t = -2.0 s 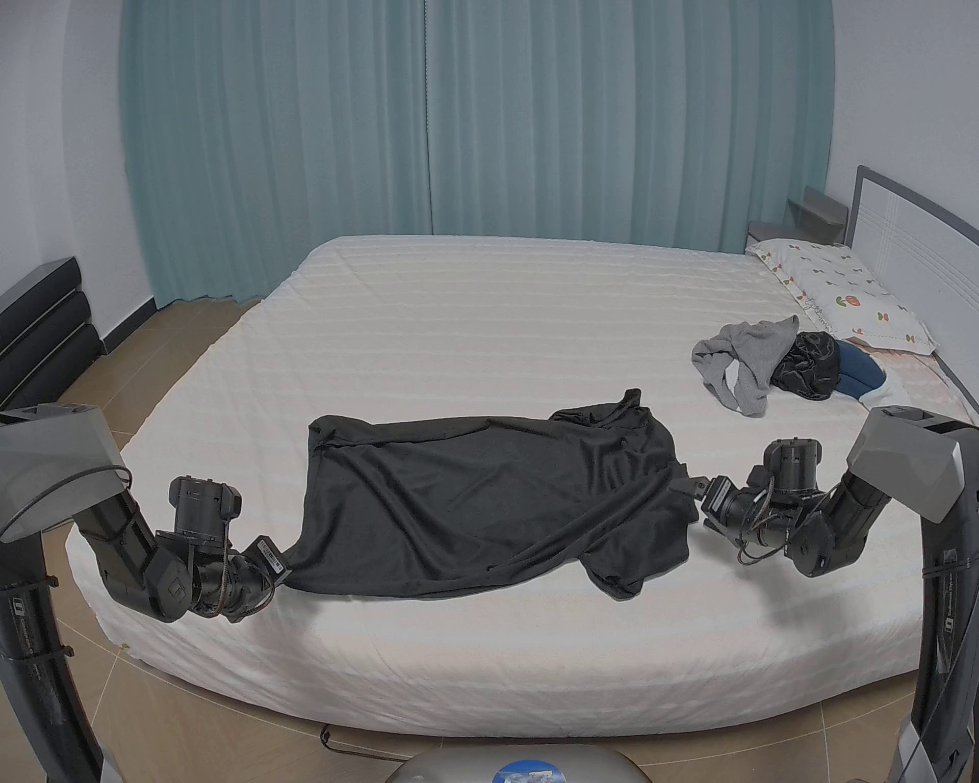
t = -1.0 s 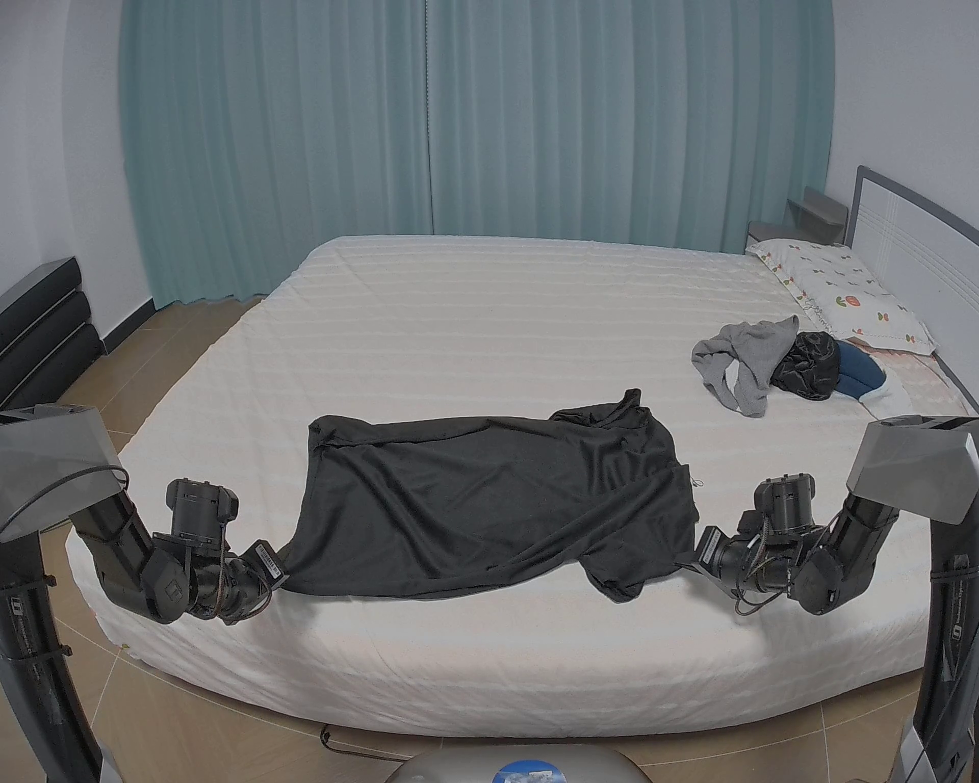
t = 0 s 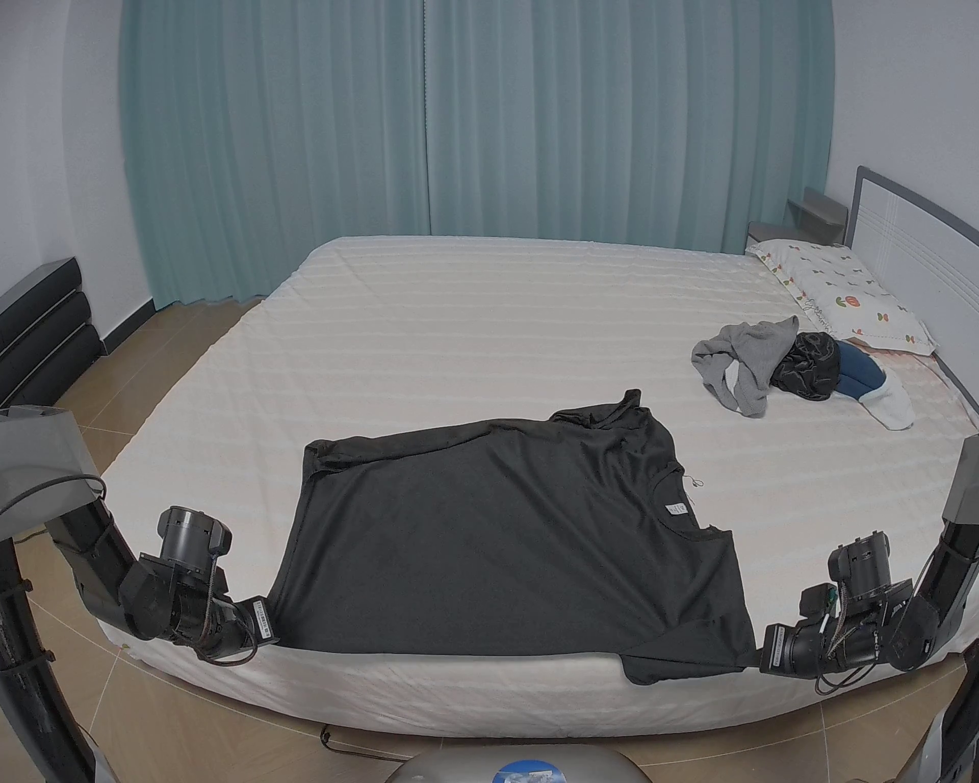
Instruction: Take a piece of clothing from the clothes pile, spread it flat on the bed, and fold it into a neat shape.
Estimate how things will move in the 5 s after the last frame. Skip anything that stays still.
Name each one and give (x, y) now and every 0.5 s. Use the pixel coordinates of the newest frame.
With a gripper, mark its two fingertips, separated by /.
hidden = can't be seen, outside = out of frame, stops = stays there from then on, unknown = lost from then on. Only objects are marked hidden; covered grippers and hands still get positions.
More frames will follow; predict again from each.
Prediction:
black T-shirt: (514, 547) (514, 554) (514, 554) (514, 554) (537, 560) (540, 586) (541, 606) (541, 609) (541, 609) (540, 606) (537, 599)
robot's left gripper: (266, 639)/(269, 638) (253, 649)/(282, 642) (238, 630)/(298, 609) (238, 612)/(293, 583) (241, 607)/(295, 574) (246, 605)/(299, 569) (253, 575)/(301, 533) (302, 499)/(347, 457) (320, 514)/(367, 479) (339, 483)/(342, 481) (322, 441)/(324, 438)
robot's right gripper: (741, 654)/(744, 654) (731, 672)/(739, 673) (716, 596)/(761, 613) (721, 579)/(763, 601) (720, 574)/(762, 597) (718, 574)/(760, 596) (714, 573)/(755, 598) (708, 574)/(749, 600) (709, 572)/(749, 599) (708, 574)/(748, 601) (715, 563)/(754, 590)

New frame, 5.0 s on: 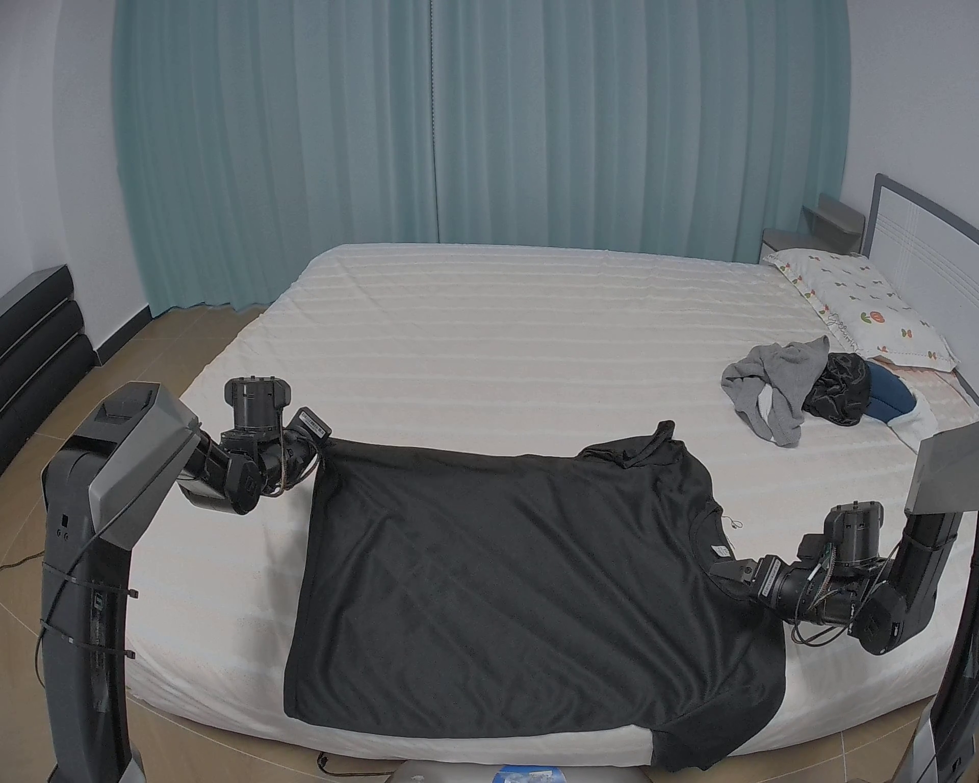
black T-shirt: (537, 599) (535, 595) (533, 593) (532, 593) (532, 593) (532, 590) (530, 574) (530, 572) (532, 578) (532, 578) (532, 561)
robot's left gripper: (322, 441)/(324, 438) (319, 428)/(321, 425) (312, 430)/(314, 428) (309, 434)/(311, 432) (310, 435)/(312, 432) (310, 431)/(311, 428) (306, 418)/(308, 416) (313, 421)/(315, 419) (303, 450)/(332, 406) (291, 481)/(322, 434) (272, 550)/(306, 497)
robot's right gripper: (715, 563)/(754, 590) (718, 534)/(754, 568) (703, 472)/(738, 506) (676, 448)/(714, 478) (676, 455)/(701, 475) (698, 449)/(700, 451) (713, 415)/(715, 417) (708, 426)/(711, 428) (686, 433)/(721, 462) (710, 444)/(747, 476) (734, 508)/(773, 542)

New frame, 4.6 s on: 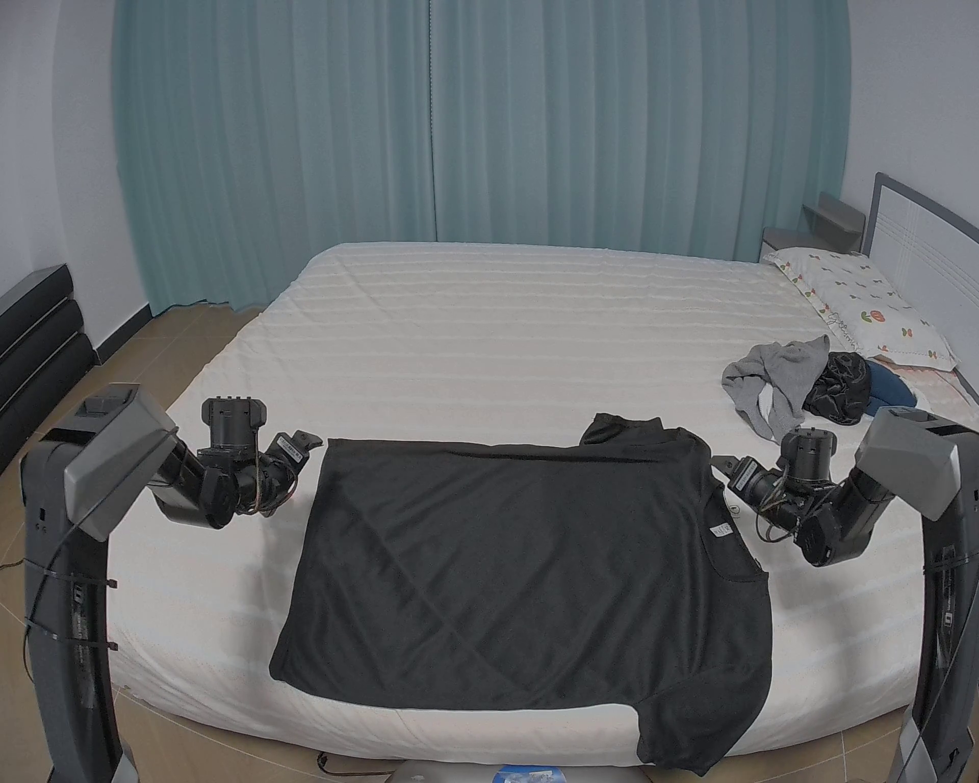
black T-shirt: (532, 578) (532, 557) (532, 538) (528, 533) (517, 538) stops
robot's left gripper: (287, 492)/(319, 444) (269, 568)/(304, 514) (265, 590)/(297, 536) (266, 604)/(301, 553) (266, 626)/(310, 589) (279, 620)/(293, 611) (272, 636)/(275, 635) (264, 634)/(267, 633) (248, 631)/(284, 610) (271, 616)/(316, 591) (271, 623)/(322, 605)
robot's right gripper: (716, 455)/(753, 488) (737, 521)/(776, 554) (741, 556)/(778, 591) (733, 576)/(769, 610) (732, 576)/(768, 611) (730, 578)/(767, 613) (725, 589)/(761, 623) (711, 591)/(748, 620) stops

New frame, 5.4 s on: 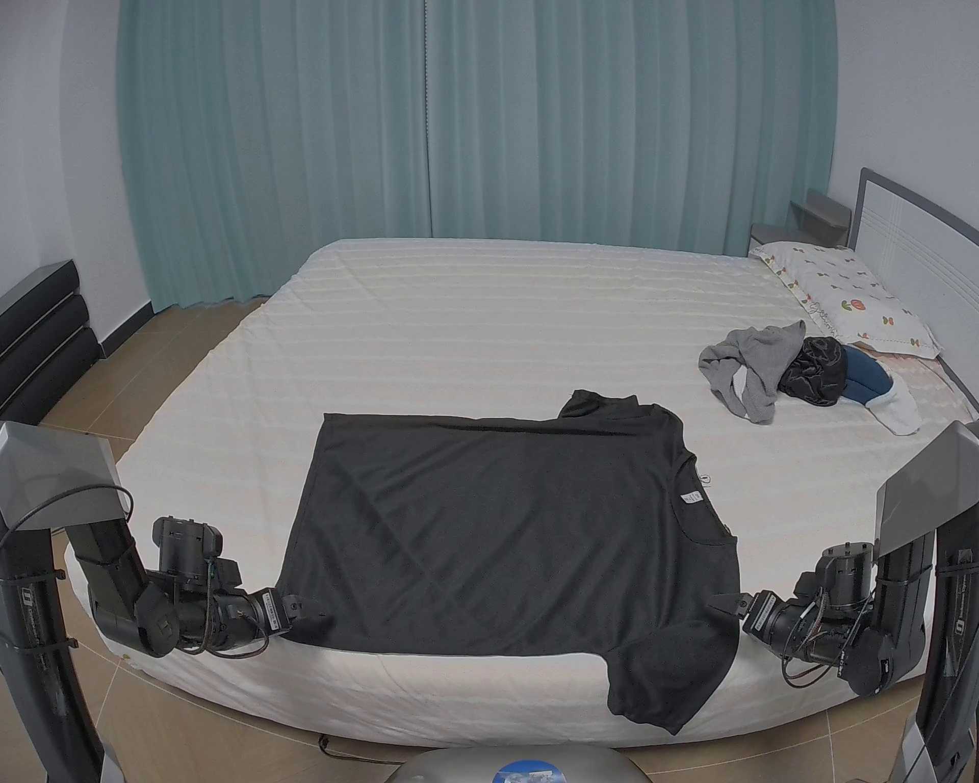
robot's left gripper: (268, 629)/(320, 611) (264, 641)/(316, 623) (265, 628)/(318, 608) (285, 619)/(290, 618) (278, 614)/(281, 613) (271, 618)/(275, 617) stops
robot's right gripper: (714, 595)/(751, 624) (714, 594)/(751, 623) (714, 593)/(752, 622) (715, 592)/(752, 622) (710, 595)/(747, 624) (701, 581)/(737, 608) (718, 559)/(721, 560) (702, 533)/(715, 541) (701, 559)/(736, 583) (684, 608)/(723, 624) (708, 619)/(711, 620)

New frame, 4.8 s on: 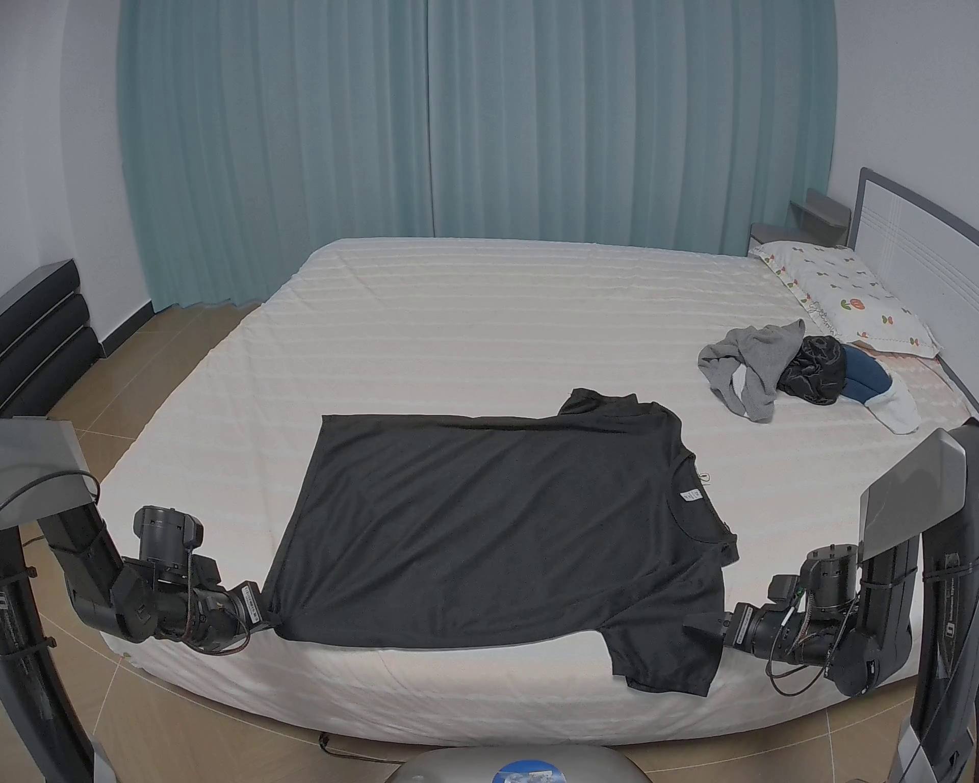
black T-shirt: (508, 531) (511, 532) (514, 540) (516, 556) (518, 573) (519, 584) (519, 551) (516, 543) (515, 544) (514, 545) (514, 552)
robot's left gripper: (275, 623)/(279, 621) (275, 624)/(278, 622) (271, 639)/(274, 638) (265, 665)/(269, 664) (255, 686)/(259, 686) (246, 693)/(250, 693) (243, 607)/(247, 606) (244, 586)/(247, 584) (259, 579)/(262, 577) (278, 573)/(283, 570) (255, 578)/(305, 544)
robot's right gripper: (688, 612)/(716, 624) (725, 630)/(727, 631) (739, 655)/(741, 656) (749, 679)/(751, 679) (757, 690)/(760, 690) (767, 693)/(770, 692) (767, 625)/(770, 625) (761, 586)/(763, 586) (744, 569)/(746, 569) (724, 561)/(731, 563) (710, 536)/(750, 562)

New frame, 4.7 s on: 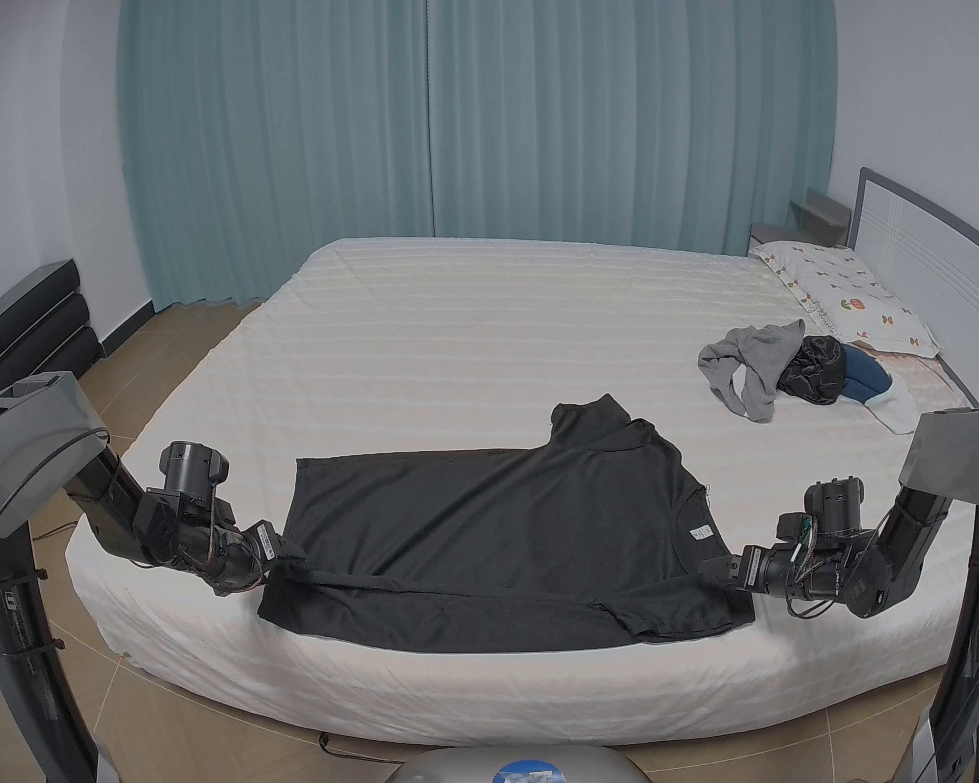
black T-shirt: (514, 546) (514, 557) (515, 567) (516, 578) stops
robot's left gripper: (267, 579)/(302, 558) (253, 572)/(299, 532) (257, 579)/(303, 537) (254, 596)/(306, 560) (286, 636)/(345, 609) (288, 603)/(346, 572) (278, 566)/(323, 520) (276, 568)/(321, 524) (284, 580)/(320, 551) (281, 577)/(284, 574) (264, 573)/(267, 571)
robot's right gripper: (705, 559)/(744, 569) (722, 527)/(754, 563) (727, 545)/(757, 583) (725, 550)/(755, 588) (720, 563)/(751, 601) (718, 561)/(749, 599) (718, 561)/(749, 598) (719, 559)/(750, 596) (721, 556)/(751, 593) (721, 550)/(750, 587) (706, 550)/(739, 578)

